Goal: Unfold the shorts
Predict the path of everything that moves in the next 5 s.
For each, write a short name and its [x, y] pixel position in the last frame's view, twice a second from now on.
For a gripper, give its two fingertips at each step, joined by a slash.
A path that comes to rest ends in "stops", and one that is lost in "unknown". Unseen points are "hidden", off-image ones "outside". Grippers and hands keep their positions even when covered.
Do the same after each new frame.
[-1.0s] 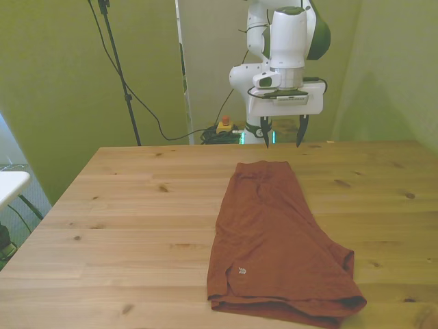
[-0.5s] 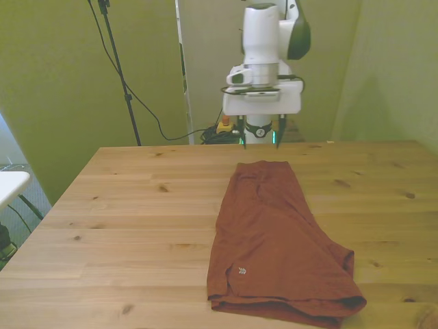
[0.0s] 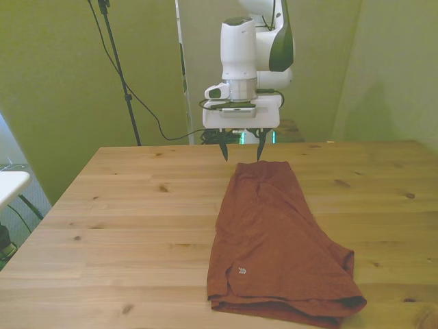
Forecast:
rust-orange shorts: [276, 252] [276, 252] [276, 252] [278, 253] [279, 252] [280, 250] [285, 249] [287, 247] stops
gripper: [230, 158]/[258, 158] [233, 169]/[259, 167] [239, 172]/[265, 167] [244, 172]/[260, 169] [249, 168]/[255, 167] [261, 147]/[261, 147] [292, 143]/[292, 143] [320, 144]/[320, 144] [350, 155]/[353, 154] [387, 176]/[404, 171] [265, 187]/[306, 193]

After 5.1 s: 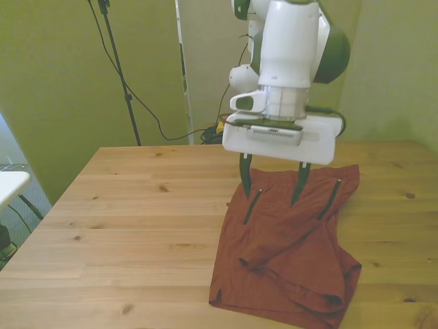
rust-orange shorts: [288, 245] [288, 245] [288, 245] [288, 245] [288, 245] [289, 244] [295, 245] [302, 246] [309, 248] [317, 250] [321, 252]
gripper: [252, 196]/[291, 203] [242, 221]/[274, 236] [236, 233]/[267, 247] [251, 240]/[271, 248] [259, 240]/[267, 242] [283, 233]/[283, 233] [360, 227]/[360, 227] [404, 243]/[404, 243] outside outside [402, 268]/[430, 265]

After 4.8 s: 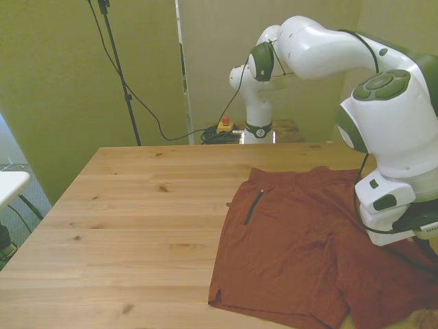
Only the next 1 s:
gripper: [436, 261]/outside [351, 242]/[383, 245] [316, 171]/[354, 177]

